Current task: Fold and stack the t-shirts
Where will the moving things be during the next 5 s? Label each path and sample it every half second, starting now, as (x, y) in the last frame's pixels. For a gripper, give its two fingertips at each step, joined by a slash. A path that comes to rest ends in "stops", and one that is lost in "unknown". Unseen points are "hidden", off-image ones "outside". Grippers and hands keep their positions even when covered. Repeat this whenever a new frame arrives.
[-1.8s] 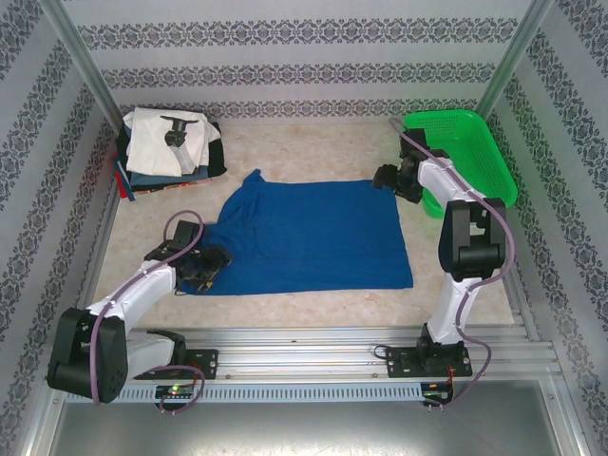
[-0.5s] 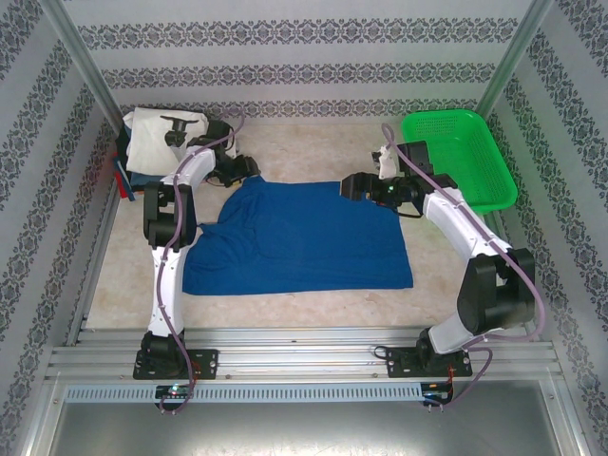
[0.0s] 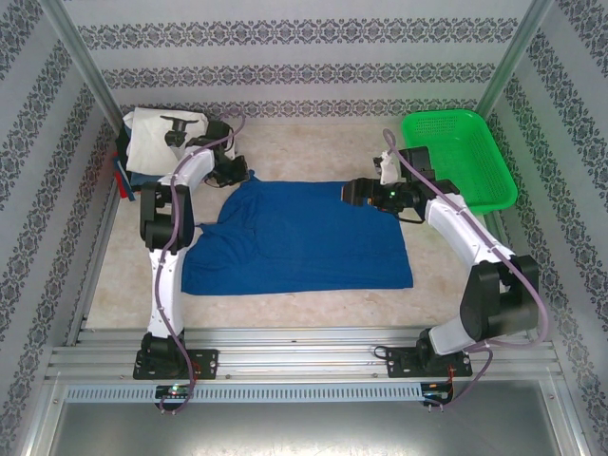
robot's left gripper: (243, 180)/(245, 179) (263, 188)/(265, 188) (262, 226)/(285, 222) (247, 167)/(267, 162) (266, 188)/(279, 185) (273, 193)/(284, 191) (278, 192)/(280, 192) (271, 179)/(271, 179) (249, 168)/(249, 168) (229, 155)/(229, 155) (223, 140)/(224, 140)
robot's right gripper: (343, 195)/(367, 201) (347, 198)/(371, 205) (355, 199)/(379, 207) (355, 200)/(380, 208) (356, 203)/(380, 211) (356, 204)/(380, 212) (359, 206)/(384, 214) (365, 204)/(390, 214) (370, 177)/(396, 188) (373, 167)/(395, 174) (368, 174)/(390, 177)

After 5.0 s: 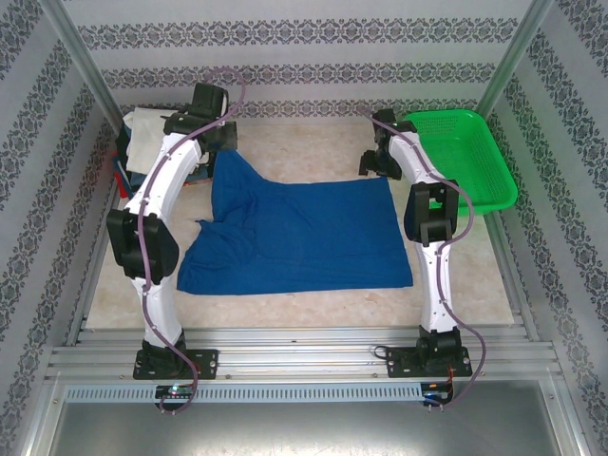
blue t-shirt: (297, 232) (297, 232) (297, 233) (304, 226) (313, 219) (313, 223) (313, 236) (313, 241) stops
robot's left gripper: (223, 140)/(224, 140) (221, 144)/(222, 144) (218, 151)/(219, 151) (216, 147)/(216, 147) (216, 141)/(217, 141) (212, 153)/(213, 153) (209, 193)/(209, 193) (208, 232)/(208, 232) (207, 254)/(208, 254) (210, 262)/(211, 262) (199, 262)/(216, 249)
robot's right gripper: (368, 174)/(390, 178) (371, 177)/(389, 179) (382, 177)/(383, 177) (405, 160)/(405, 160) (409, 154)/(409, 155) (413, 167)/(414, 167) (416, 183)/(417, 183) (416, 211)/(416, 211) (415, 222)/(416, 222) (415, 225)/(416, 225) (411, 226)/(424, 230)

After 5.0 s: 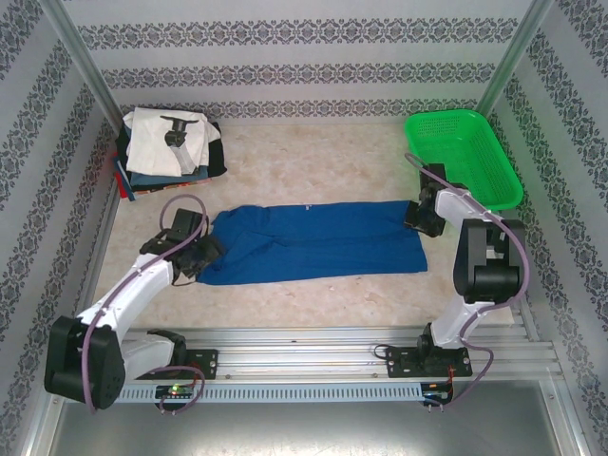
blue t-shirt: (313, 242) (313, 242) (313, 242) (313, 242) (313, 242) (313, 242) (313, 239) (313, 221) stops
robot's left gripper: (199, 263)/(216, 250) (240, 227)/(259, 223) (240, 232)/(256, 231) (251, 239)/(254, 239) (254, 268)/(264, 270) (240, 242)/(264, 237) (218, 243)/(234, 234) (234, 190)/(247, 183) (260, 155)/(276, 148) (273, 139)/(290, 126) (263, 156)/(292, 147)
robot's right gripper: (411, 226)/(423, 230) (379, 209)/(407, 216) (371, 216)/(398, 222) (371, 217)/(398, 223) (372, 215)/(399, 221) (368, 211)/(395, 218) (368, 231)/(386, 237) (376, 250)/(390, 256) (336, 277)/(351, 286) (310, 265)/(328, 279) (367, 239)/(387, 250)

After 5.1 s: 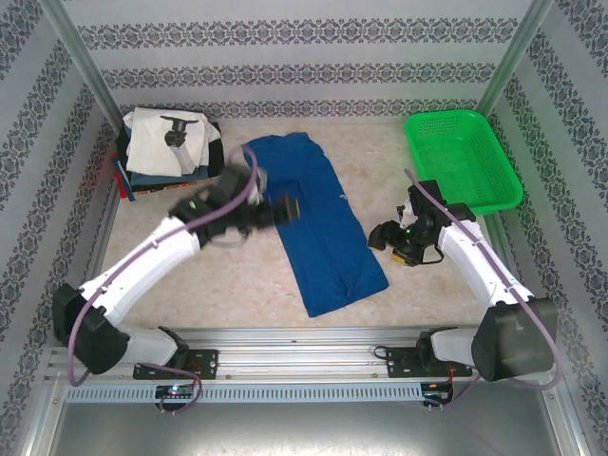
blue t-shirt: (313, 223) (313, 223) (313, 223) (311, 222) (307, 227) (303, 231) (299, 219) (299, 214) stops
robot's left gripper: (267, 219)/(294, 211) (293, 307)/(317, 298) (308, 308)/(325, 298) (312, 305)/(312, 304) (290, 302)/(291, 302) (266, 308)/(266, 308) (261, 260)/(261, 260) (262, 230)/(263, 230) (263, 224)/(272, 215) (259, 191)/(271, 177) (257, 282)/(273, 270)
robot's right gripper: (371, 247)/(391, 257) (375, 267)/(395, 276) (375, 280)/(393, 290) (373, 281)/(378, 284) (366, 285)/(367, 286) (359, 309)/(360, 310) (347, 255)/(348, 256) (335, 220)/(336, 220) (330, 204)/(339, 210) (345, 187)/(356, 197) (342, 250)/(354, 259)

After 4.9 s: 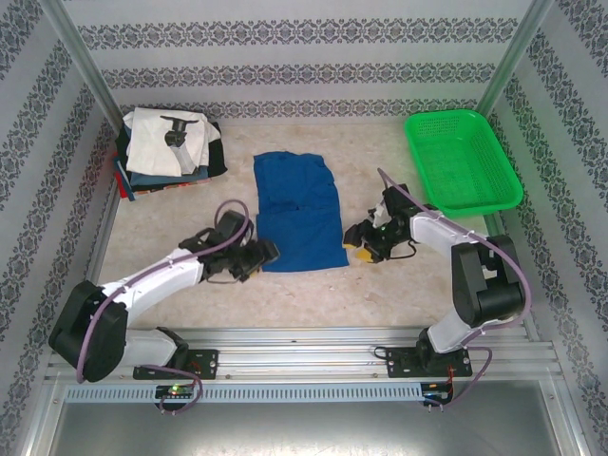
blue t-shirt: (299, 213) (299, 213) (299, 214) (303, 222) (305, 230) (307, 238) (302, 234) (302, 235) (302, 234) (303, 232) (304, 224)
robot's left gripper: (259, 268)/(275, 256) (263, 274)/(276, 262) (266, 270)/(270, 267) (276, 262)/(277, 262) (275, 300)/(276, 299) (268, 259)/(269, 259) (267, 216)/(267, 216) (271, 205)/(271, 205) (258, 166)/(277, 147) (276, 215)/(288, 206) (288, 202)/(299, 192)
robot's right gripper: (344, 245)/(356, 255) (337, 254)/(349, 263) (342, 259)/(347, 263) (343, 266)/(343, 267) (351, 298)/(351, 299) (350, 260)/(350, 260) (348, 213)/(349, 214) (346, 207)/(346, 207) (358, 179)/(368, 189) (334, 218)/(336, 219) (340, 206)/(341, 208)

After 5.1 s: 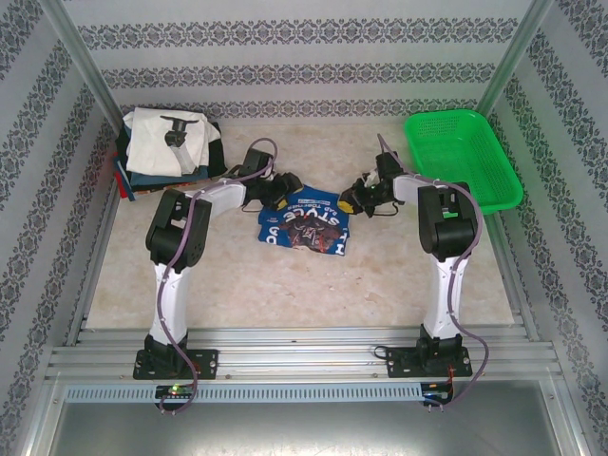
blue t-shirt: (304, 220) (305, 219) (305, 219) (308, 220) (309, 221) (289, 204) (257, 159) (233, 158) (210, 147) (188, 137) (171, 134)
robot's left gripper: (287, 201)/(299, 189) (254, 160)/(272, 142) (254, 210)/(277, 201) (264, 207)/(289, 204) (293, 208)/(296, 208) (265, 180)/(265, 180) (248, 129)/(249, 129) (212, 129)/(213, 130) (189, 116)/(189, 116) (160, 110)/(161, 110) (129, 107)/(130, 107)
robot's right gripper: (339, 204)/(341, 206) (346, 179)/(358, 189) (340, 214)/(357, 226) (342, 206)/(358, 217) (345, 202)/(361, 214) (345, 183)/(362, 196) (346, 179)/(363, 190) (345, 184)/(362, 196) (344, 182)/(361, 195) (342, 178)/(359, 192) (340, 171)/(357, 185)

